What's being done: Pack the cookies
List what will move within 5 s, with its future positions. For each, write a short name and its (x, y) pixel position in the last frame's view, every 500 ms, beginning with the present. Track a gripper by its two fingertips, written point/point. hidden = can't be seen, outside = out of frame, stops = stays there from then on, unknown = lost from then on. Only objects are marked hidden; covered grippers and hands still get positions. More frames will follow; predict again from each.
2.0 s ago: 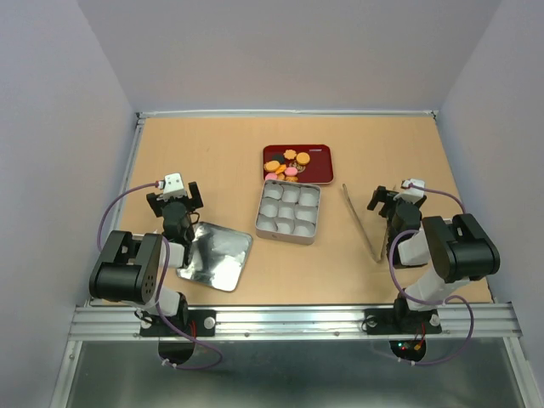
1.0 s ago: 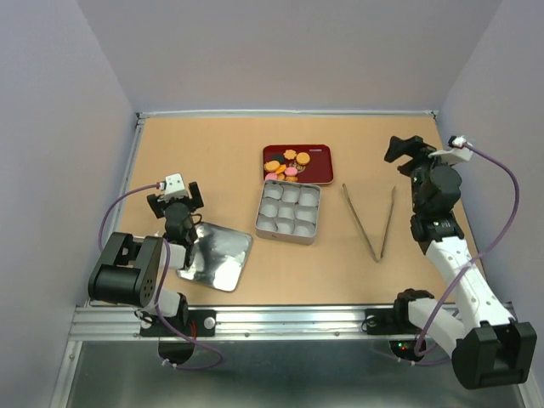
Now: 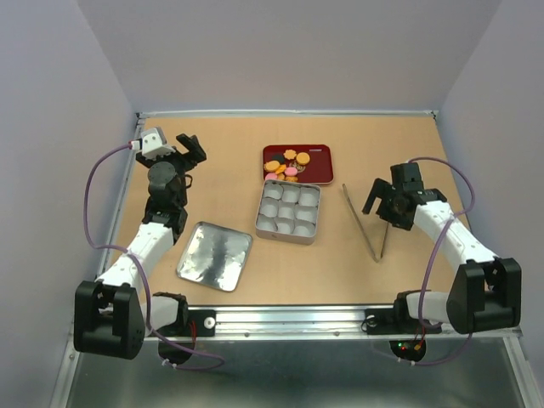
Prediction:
metal tongs: (372, 222) (372, 222) (372, 222) (371, 223) (371, 208) (343, 141) (329, 155) (321, 155) (318, 159) (317, 161) (314, 161)
robot's left gripper: (167, 147)/(193, 136) (168, 145)/(193, 135) (170, 148)/(195, 137) (176, 149)/(199, 140) (209, 148)/(230, 145) (277, 182)/(285, 186) (298, 205)/(300, 197) (298, 194)/(297, 189) (303, 192)/(302, 188) (305, 187)/(303, 183) (310, 194)/(309, 190)
robot's right gripper: (366, 213)/(392, 224) (353, 223)/(379, 231) (352, 227)/(380, 231) (357, 228)/(363, 229) (357, 207)/(357, 207) (330, 142)/(330, 142) (318, 160)/(318, 160) (313, 158)/(313, 158) (315, 162)/(315, 162) (314, 164)/(314, 164) (310, 164)/(310, 164)

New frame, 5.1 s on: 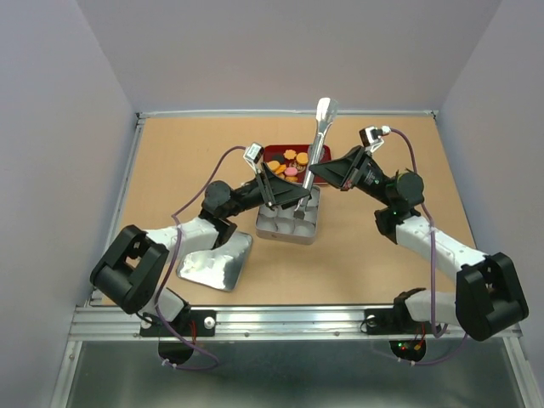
metal tongs: (313, 161) (305, 172) (302, 173) (302, 173) (302, 173) (303, 173) (306, 171) (295, 154) (282, 135) (261, 161) (266, 173)
robot's left gripper: (311, 195)/(309, 190) (315, 196)/(314, 189) (310, 191)/(310, 197) (310, 192)/(312, 201) (311, 197)/(316, 203) (308, 195)/(313, 202) (307, 194)/(310, 196) (297, 180)/(299, 183) (281, 141)/(288, 144) (249, 172)/(261, 175) (257, 185)/(268, 188)
robot's right gripper: (309, 165)/(309, 165) (300, 178)/(300, 178) (301, 180)/(301, 180) (300, 179)/(300, 179) (298, 181)/(298, 181) (299, 179)/(299, 179) (302, 180)/(298, 179) (307, 182)/(308, 181) (313, 190)/(324, 192) (318, 199)/(332, 202) (317, 203)/(331, 206)

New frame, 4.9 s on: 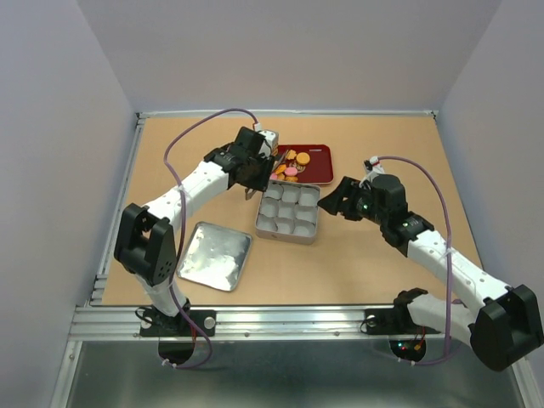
metal tongs: (267, 171) (264, 179) (264, 184) (258, 189) (257, 179) (257, 179) (260, 181) (260, 181) (257, 180) (257, 185) (257, 176)
robot's left gripper: (256, 183)/(267, 187) (253, 193)/(264, 196) (254, 201)/(263, 203) (247, 201)/(255, 203) (249, 192)/(256, 194) (248, 193)/(256, 195) (247, 193)/(262, 197) (245, 194)/(261, 198) (245, 193)/(260, 196) (247, 201)/(257, 203) (248, 190)/(258, 192)
robot's right gripper: (317, 202)/(331, 206) (316, 205)/(330, 208) (317, 206)/(331, 209) (317, 206)/(331, 209) (317, 206)/(331, 210) (316, 207)/(330, 211) (316, 208)/(330, 212) (316, 209)/(330, 213) (316, 213)/(331, 216) stops

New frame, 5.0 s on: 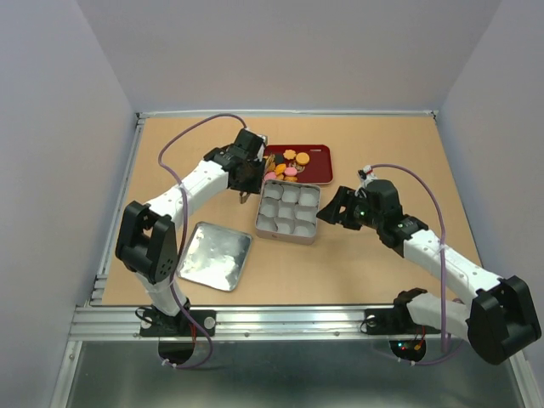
metal tongs: (257, 176) (258, 197) (253, 219) (254, 221) (252, 216) (264, 184) (272, 184) (273, 184) (273, 181) (271, 167) (264, 175)
round orange cookie: (269, 160) (274, 177) (269, 199) (269, 202) (269, 208) stops
orange fish-shaped cookie: (280, 169) (280, 169) (280, 169) (280, 169) (280, 169) (280, 169) (280, 169) (280, 169) hidden (285, 149) (282, 158)
robot's left gripper: (248, 190)/(258, 192) (248, 196)/(259, 198) (241, 238)/(252, 240) (243, 238)/(254, 240) (238, 233)/(253, 235) (253, 196)/(268, 199) (261, 198)/(272, 202) (259, 199)/(270, 203) (261, 197)/(268, 199) (264, 181)/(270, 183) (248, 192)/(255, 194)
robot's right gripper: (316, 215)/(330, 218) (316, 215)/(330, 218) (317, 218)/(331, 222) (318, 221)/(332, 225) (318, 221)/(332, 225) (318, 222)/(332, 226) stops

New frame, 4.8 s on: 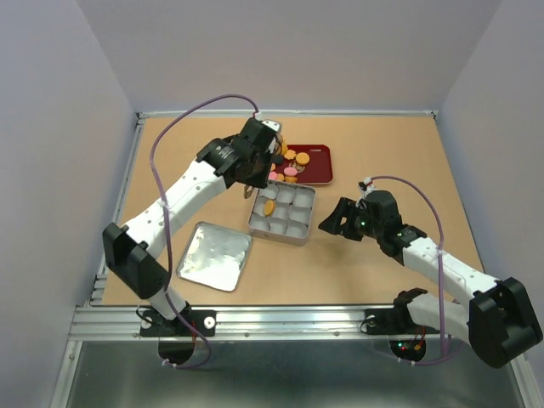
metal tongs: (266, 163) (260, 193) (266, 203) (267, 205) (268, 192) (277, 166) (274, 164) (278, 166) (278, 166) (277, 163) (275, 168)
orange fish-shaped cookie: (283, 146) (281, 176) (286, 186) (285, 191) (280, 191) stops
robot's left gripper: (257, 180)/(264, 182) (251, 209)/(257, 211) (257, 217)/(263, 219) (257, 221)/(263, 223) (257, 209)/(269, 212) (264, 180)/(277, 185) (262, 176)/(273, 180) (267, 176)/(277, 180) (267, 177)/(277, 181) (265, 176)/(272, 179) (261, 168)/(268, 171)
robot's right gripper: (318, 226)/(332, 230) (318, 228)/(332, 232) (319, 230)/(333, 234) (319, 230)/(333, 234) (319, 230)/(333, 235) (319, 231)/(332, 235) (316, 237)/(330, 241) (315, 238)/(328, 242) stops

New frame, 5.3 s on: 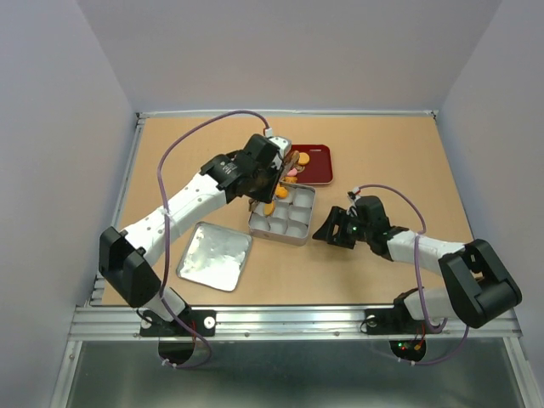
metal tongs: (275, 180) (276, 202) (278, 223) (279, 217) (280, 204) (287, 176) (288, 173) (288, 175) (288, 171) (277, 159) (254, 212)
orange flower-shaped cookie: (293, 157) (296, 181) (298, 205) (301, 212) (305, 215) stops
round orange cookie: (303, 158) (303, 158) (303, 158) (303, 158) (303, 158) (303, 158) (303, 158) (303, 158) (302, 155) (293, 135) (273, 192)
robot's left gripper: (264, 194)/(271, 196) (272, 223)/(278, 226) (269, 240)/(276, 243) (264, 237)/(278, 243) (264, 214)/(280, 220) (276, 187)/(289, 191) (278, 184)/(290, 189) (280, 187)/(291, 192) (280, 186)/(290, 189) (264, 171)/(275, 174) (242, 228)/(252, 231)

